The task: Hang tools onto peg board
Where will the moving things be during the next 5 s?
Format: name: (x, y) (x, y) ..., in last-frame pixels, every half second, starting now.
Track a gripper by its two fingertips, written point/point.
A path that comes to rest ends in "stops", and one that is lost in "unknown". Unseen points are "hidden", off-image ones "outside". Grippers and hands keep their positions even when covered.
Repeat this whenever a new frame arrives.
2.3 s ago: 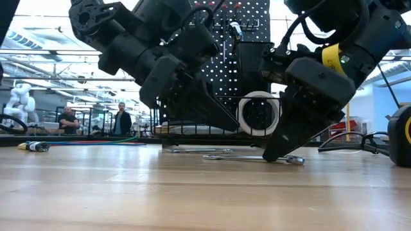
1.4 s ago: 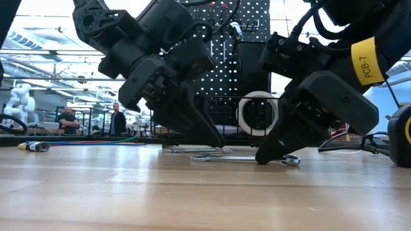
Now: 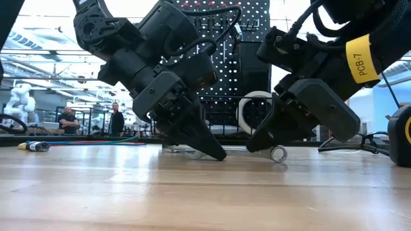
large silver combination wrench: (236, 153) (226, 140) hidden hidden hidden hidden hidden hidden hidden hidden hidden
robot's left gripper: (219, 167)/(218, 167) (214, 156)/(214, 156) (200, 44)/(200, 43) outside outside outside outside outside outside outside outside
robot's right gripper: (248, 151)/(249, 150) (281, 125)/(278, 126) (291, 45)/(289, 52) outside outside outside outside outside outside outside outside

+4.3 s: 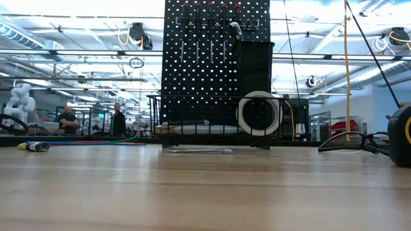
large silver combination wrench: hidden hidden hidden (262, 7) (264, 25) (265, 37) hidden hidden hidden hidden hidden
robot's left gripper: outside outside outside outside outside outside outside outside (124, 48)/(115, 30) (125, 67)/(116, 53) (129, 64)/(119, 49)
robot's right gripper: outside outside outside (258, 10)/(258, 10) (261, 31)/(262, 31) (261, 34)/(263, 35) (259, 33)/(264, 37) outside (223, 39)/(224, 48) (203, 121)/(209, 121) (203, 140)/(207, 137)

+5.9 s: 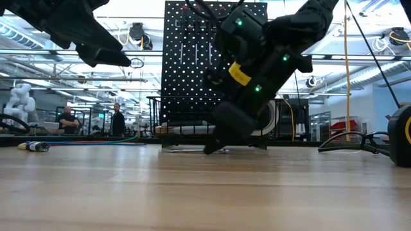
small silver combination wrench: (196, 151) (188, 153) (190, 156) (191, 156) (193, 156) (195, 154) (197, 152) (198, 151) (198, 151) (191, 150) (133, 78)
robot's left gripper: (130, 62)/(120, 47) (129, 62)/(120, 46) (128, 61)/(117, 45) (127, 62)/(116, 45) (132, 54)/(122, 36) (131, 56)/(123, 36) (148, 96)/(137, 82) (168, 137)/(155, 129) (178, 157)/(171, 155) (169, 157)/(168, 157) (117, 90)/(117, 89)
robot's right gripper: (206, 156)/(209, 151) (205, 161)/(209, 159) (192, 134)/(196, 134) (206, 160)/(209, 157) (222, 185)/(223, 184) (222, 178)/(222, 178) (215, 163)/(216, 163) (216, 158)/(216, 158) (216, 158)/(216, 158) (209, 146)/(210, 145) (251, 62)/(254, 71)

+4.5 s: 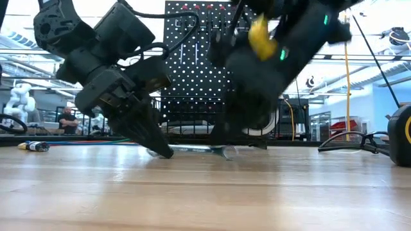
small silver combination wrench: (191, 150) (133, 78) hidden hidden hidden hidden hidden hidden hidden hidden hidden
robot's left gripper: (169, 157)/(168, 157) (117, 90)/(117, 89) outside outside outside outside outside outside outside outside outside
robot's right gripper: (209, 146)/(210, 145) (251, 62)/(254, 71) outside outside outside outside outside outside outside outside outside

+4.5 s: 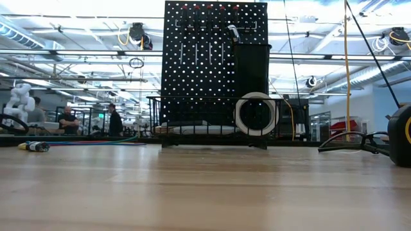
small silver combination wrench: hidden hidden (264, 10) (261, 26) (259, 40) hidden hidden hidden hidden hidden hidden
robot's left gripper: outside outside outside (146, 1)/outside (146, 0)/outside (146, 0)/outside outside outside (159, 6)/outside (160, 8)/outside (162, 11)/outside
robot's right gripper: outside outside outside/(263, 0) (255, 26)/(256, 26) (255, 40)/(255, 41) (252, 43)/(257, 45) (256, 17)/(261, 22) outside (359, 50)/(367, 59) (375, 56)/(379, 68) (382, 41)/(380, 66)

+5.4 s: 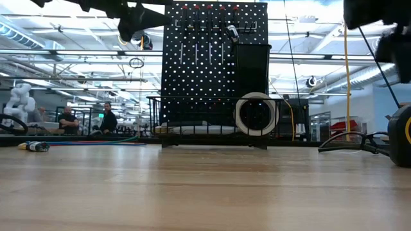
black and yellow tape measure: (408, 136) (408, 136) (407, 134) (395, 95) (325, 62) (221, 51) (184, 64) (176, 63) (174, 63) (172, 62) (171, 61)
robot's left gripper: (172, 19)/outside (178, 24)/(179, 5) (179, 26)/(180, 8) (179, 24)/(180, 6) (181, 12)/outside (155, 41)/(153, 25) (163, 37)/(162, 24) (169, 44)/(165, 30) (171, 47)/(167, 32) (178, 47)/(175, 30) (177, 49)/(174, 37)
robot's right gripper: outside/(406, 82) outside outside outside (328, 3)/(316, 27) (228, 48)/(227, 53) (190, 58)/(196, 63) (183, 55)/(190, 61) (181, 54)/(188, 60) (179, 53)/(186, 59) (177, 51)/(184, 58)

